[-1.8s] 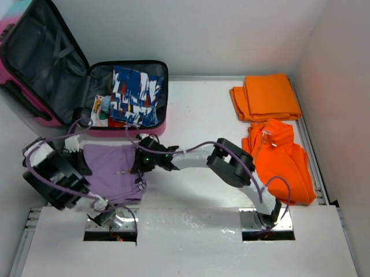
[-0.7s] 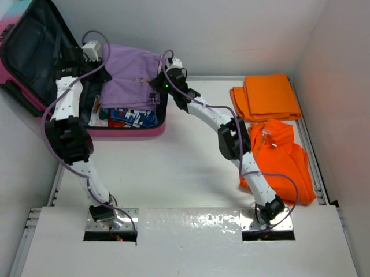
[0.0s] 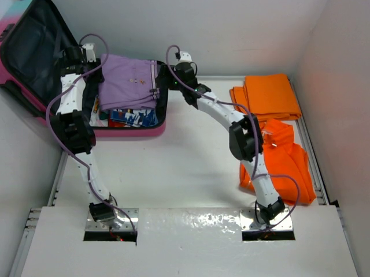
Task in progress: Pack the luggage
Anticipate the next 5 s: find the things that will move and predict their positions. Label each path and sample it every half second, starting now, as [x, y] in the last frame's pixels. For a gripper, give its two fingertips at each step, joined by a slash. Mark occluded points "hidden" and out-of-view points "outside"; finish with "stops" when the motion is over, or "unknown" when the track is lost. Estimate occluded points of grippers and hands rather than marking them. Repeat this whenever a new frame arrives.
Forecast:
orange zip jacket: [276, 164] [276, 164] [276, 164] [276, 164] [276, 164] [276, 164] [252, 162] [221, 158] [215, 157] [212, 155] [209, 153]
robot's left gripper: [94, 79]/[101, 79] [80, 80]/[99, 80] [67, 79]/[89, 80] [62, 74]/[85, 74] [67, 71]/[90, 72] [93, 79]/[113, 82] [105, 88]/[124, 92] [142, 92]/[159, 101] [182, 120]/[194, 133] [183, 141]/[194, 152] [182, 148]/[192, 154]
robot's right gripper: [158, 78]/[175, 79] [190, 83]/[210, 81] [232, 114]/[253, 114] [245, 129]/[265, 128] [250, 144]/[271, 144] [244, 163]/[260, 164] [226, 158]/[239, 158] [188, 145]/[204, 144] [233, 157]/[251, 165] [228, 161]/[242, 171] [224, 157]/[234, 164]

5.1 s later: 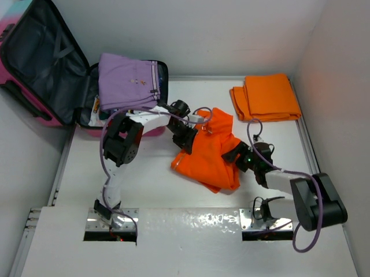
orange zip jacket: [209, 152] [205, 150] [202, 138] [189, 103] [131, 68] [127, 90] stops
folded orange trousers: [266, 99] [266, 99] [266, 99] [266, 99] [266, 99] [266, 99] [266, 99] [266, 99] [265, 99] [260, 103] [223, 128]
robot's left gripper: [188, 152]/[190, 154] [187, 150]/[188, 150] [184, 134]/[185, 134] [170, 104]/[171, 105] [105, 76]/[106, 76] [101, 95]/[105, 95] [88, 85]/[107, 86] [78, 67]/[101, 68] [86, 67]/[109, 70] [135, 67]/[155, 77] [175, 101]/[188, 111]
robot's right gripper: [222, 158]/[229, 162] [221, 156]/[222, 157] [217, 139]/[219, 140] [202, 103]/[204, 104] [145, 74]/[146, 75] [144, 87]/[155, 93] [167, 73]/[184, 76] [243, 103]/[257, 103] [245, 107]/[257, 106] [246, 116]/[246, 116] [199, 139]/[209, 141]

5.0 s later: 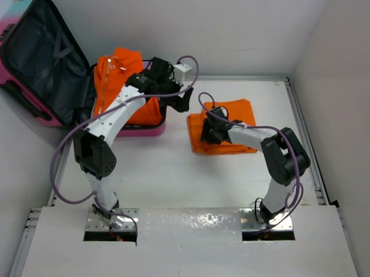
folded orange trousers: [223, 128] [223, 129] [223, 129] [223, 129] [224, 131] [224, 132] [219, 130] [169, 79] [130, 72] [119, 81] [119, 81]
robot's left gripper: [173, 99]/[187, 109] [179, 125]/[194, 131] [183, 140]/[199, 142] [193, 135]/[206, 134] [202, 134]/[209, 133] [209, 134]/[209, 134] [204, 133]/[206, 133] [167, 83]/[169, 84] [99, 80]/[101, 80] [94, 88]/[97, 87] [78, 75]/[96, 73]
robot's right gripper: [202, 139]/[209, 141] [222, 122]/[238, 128] [243, 129]/[257, 135] [240, 131]/[251, 136] [233, 135]/[242, 139] [233, 138]/[239, 142] [230, 137]/[233, 138] [188, 80]/[191, 81] [134, 83]/[143, 88] [159, 65]/[173, 72] [167, 96]/[182, 100]

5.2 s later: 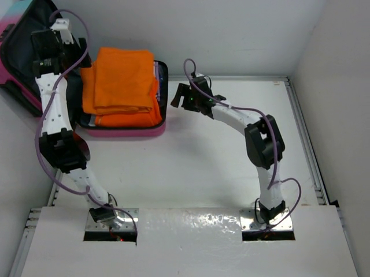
pink and teal suitcase: [80, 75] [80, 75] [80, 75] [81, 74] [89, 74] [109, 85] [119, 90] stops
robot's left gripper: [67, 60]/[88, 59] outside/[19, 38] outside/[22, 61] outside [32, 57]/[41, 58] [147, 108]/[148, 108] [155, 98]/[162, 109] [47, 62]/[62, 58] [42, 91]/[56, 86] [45, 101]/[59, 97] [47, 104]/[61, 100]
robot's right gripper: [173, 103]/[186, 106] [169, 108]/[180, 110] [168, 107]/[178, 108] [168, 107]/[179, 109] [170, 115]/[181, 117] [179, 121]/[190, 123] [191, 121]/[204, 125] [174, 96]/[179, 97] [168, 111]/[174, 112] [163, 96]/[171, 98] [162, 95]/[169, 96]

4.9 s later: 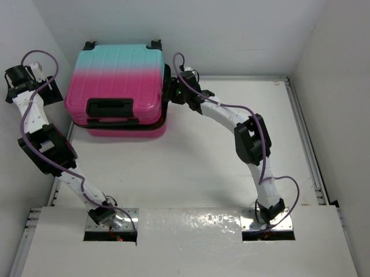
pink and teal suitcase: [119, 91] [119, 91] [119, 91] [158, 106] [196, 126] [181, 124] [146, 122] stops
robot's left gripper: [46, 103]/[60, 99] [47, 105]/[61, 100] [48, 104]/[62, 99] [42, 90]/[56, 86] [97, 76]/[111, 79] [113, 73]/[126, 76] [95, 77]/[110, 78] [83, 79]/[98, 78] [89, 84]/[103, 83] [91, 88]/[104, 88] [89, 93]/[103, 93]
robot's right gripper: [163, 96]/[169, 98] [165, 108]/[169, 109] [166, 114]/[166, 114] [203, 126]/[204, 126] [247, 146]/[247, 146] [231, 127]/[231, 127] [198, 120]/[200, 119] [224, 73]/[232, 75] [211, 130]/[217, 131] [206, 130]/[211, 130] [206, 126]/[207, 126]

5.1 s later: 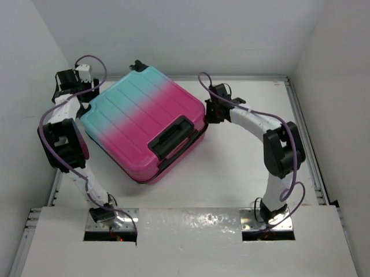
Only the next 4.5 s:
pink and teal suitcase: [144, 123] [151, 127] [155, 128] [157, 129] [157, 129] [157, 129] [159, 127] [160, 120] [162, 116] [163, 115]
robot's left gripper: [88, 97]/[101, 98] [94, 121]/[105, 124] [86, 91]/[99, 94] [77, 93]/[95, 104] [80, 121]/[97, 127] [88, 118]/[105, 122] [95, 103]/[110, 107] [101, 82]/[116, 85] [82, 70]/[103, 78] [91, 110]/[103, 128]
robot's right gripper: [206, 121]/[206, 121] [203, 98]/[209, 99] [222, 67]/[237, 71] [218, 138]/[225, 135] [219, 131]/[226, 129] [207, 127]/[211, 127] [209, 125]/[210, 125] [214, 116]/[215, 117] [214, 79]/[231, 84] [212, 96]/[230, 91]

